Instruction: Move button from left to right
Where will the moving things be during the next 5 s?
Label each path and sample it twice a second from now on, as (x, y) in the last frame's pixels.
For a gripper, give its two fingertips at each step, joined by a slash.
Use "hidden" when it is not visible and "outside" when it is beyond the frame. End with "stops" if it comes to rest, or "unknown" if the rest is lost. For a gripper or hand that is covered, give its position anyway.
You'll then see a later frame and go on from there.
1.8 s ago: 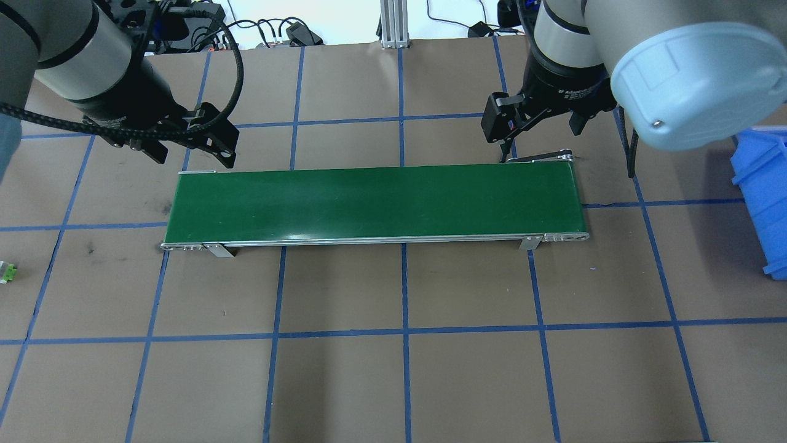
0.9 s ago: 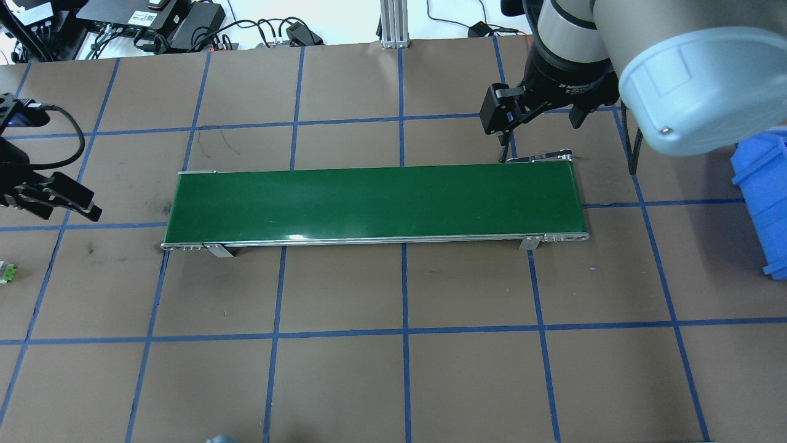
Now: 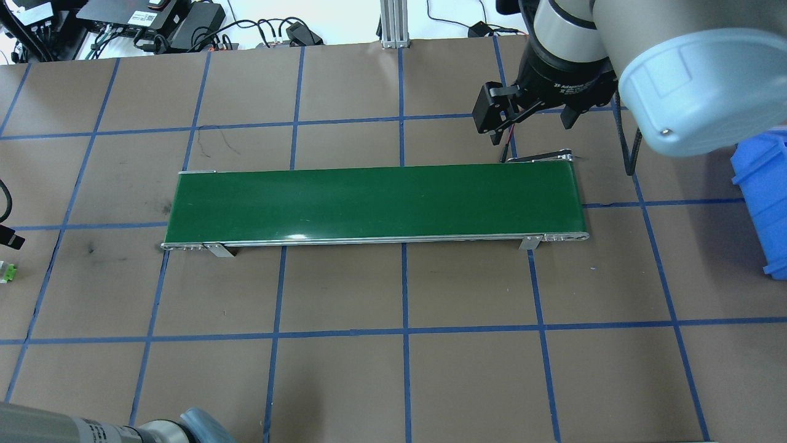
green-capped push button: (5, 272) (5, 272) (5, 272) (5, 272) (4, 273) (4, 273) (3, 269) (13, 240) (65, 187) (140, 169) (178, 176)
robot's left gripper: outside/(7, 252) outside outside outside/(5, 270) outside/(10, 270) outside/(4, 272) outside outside (67, 179)/(67, 179) (151, 163)/(151, 163) (183, 175)/(183, 175)
robot's right gripper: (496, 141)/(564, 126) (493, 139)/(560, 124) (492, 137)/(558, 123) (495, 138)/(561, 123) (495, 141)/(562, 125) (496, 141)/(562, 126) (496, 141)/(562, 126) (496, 141)/(562, 125) (511, 139)/(577, 120) (515, 136)/(582, 117) (489, 138)/(554, 123)

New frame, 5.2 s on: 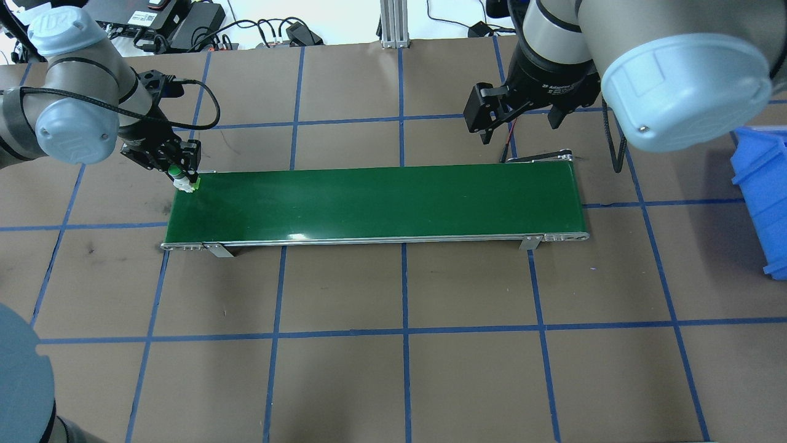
green-capped push button: (184, 181) (193, 188) (212, 186) (243, 184) (269, 183) (296, 183) (320, 182) (343, 181) (360, 181) (384, 179) (413, 179)
robot's left gripper: (187, 178)/(187, 178) (167, 183)/(211, 183) (159, 169)/(207, 168) (161, 146)/(217, 150) (158, 141)/(214, 149) (153, 146)/(209, 155) (159, 149)/(214, 158) (158, 150)/(214, 159) (156, 151)/(212, 160) (146, 150)/(203, 160) (137, 153)/(195, 164)
robot's right gripper: (485, 139)/(550, 125) (484, 139)/(549, 126) (485, 145)/(549, 131) (486, 145)/(549, 131) (474, 126)/(532, 115) (496, 133)/(550, 127) (497, 161)/(547, 156) (491, 168)/(539, 164) (488, 162)/(536, 164) (489, 162)/(537, 164) (489, 155)/(536, 156)

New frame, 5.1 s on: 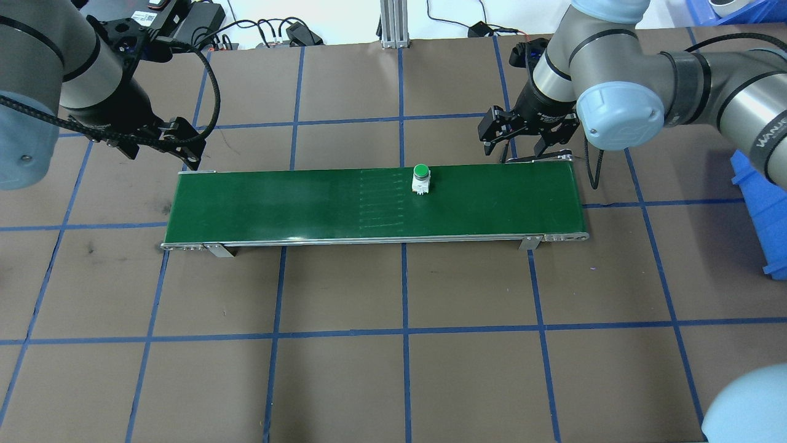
green-capped push button: (421, 178) (446, 178) (472, 177) (498, 177) (515, 176) (544, 150) (584, 120) (672, 104) (756, 102) hidden hidden
robot's left gripper: (138, 154)/(196, 165) (143, 156)/(200, 165) (146, 157)/(203, 167) (143, 165)/(201, 176) (135, 170)/(195, 180) (125, 173)/(187, 184) (124, 187)/(186, 199) (123, 192)/(186, 204) stops
robot's right gripper: (488, 152)/(535, 154) (480, 147)/(528, 152) (459, 148)/(507, 155) (469, 167)/(501, 169) (507, 179)/(520, 177) (537, 162)/(543, 161) (571, 122)/(575, 121) (669, 103)/(672, 102) outside outside outside

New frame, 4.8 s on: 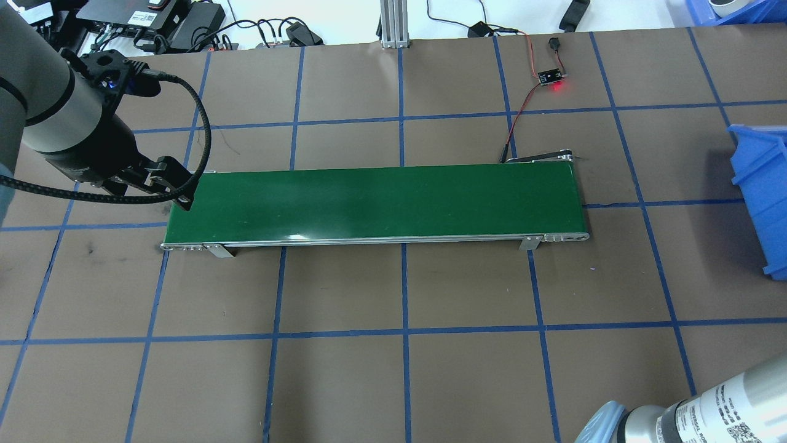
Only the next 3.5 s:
robot's left gripper: (126, 194)/(188, 205) (128, 197)/(190, 208) (132, 203)/(193, 214) (128, 202)/(190, 213) (127, 202)/(190, 213) (129, 203)/(191, 214) (132, 200)/(193, 210) (139, 208)/(200, 218)
robot's right gripper: outside outside outside outside outside (725, 96)/(778, 61) (582, 128)/(638, 101) (546, 141)/(608, 123)

